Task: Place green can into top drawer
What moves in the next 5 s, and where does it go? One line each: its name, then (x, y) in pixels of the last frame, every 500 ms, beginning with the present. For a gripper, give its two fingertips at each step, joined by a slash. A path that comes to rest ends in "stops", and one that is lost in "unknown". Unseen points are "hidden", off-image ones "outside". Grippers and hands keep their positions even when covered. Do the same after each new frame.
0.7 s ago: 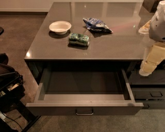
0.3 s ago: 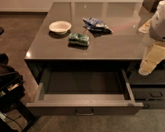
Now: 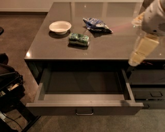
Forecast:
robot gripper: (133, 64)/(133, 23) (107, 51)/(107, 15) (84, 46)/(84, 18) (85, 47)/(86, 18) (84, 46)/(86, 19) (83, 46)/(86, 20) (81, 45)/(86, 22) (79, 47)/(85, 25) (76, 49)/(84, 29) (77, 47)/(82, 32) (77, 45)/(80, 34)

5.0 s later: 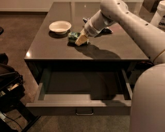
green can: (78, 38) (79, 40) (80, 42) (82, 45) (85, 55) (89, 65) (93, 71) (97, 80) (98, 84) (96, 87) (94, 88)
robot gripper: (77, 45)/(80, 34) (78, 46)/(81, 35) (79, 48)/(82, 36) (80, 53)/(85, 40) (82, 63)/(88, 50) (86, 74)/(92, 60) (89, 78)/(95, 66) (93, 86)/(100, 77) (94, 89)/(101, 81) (93, 91)/(99, 84) (91, 92)/(99, 84)

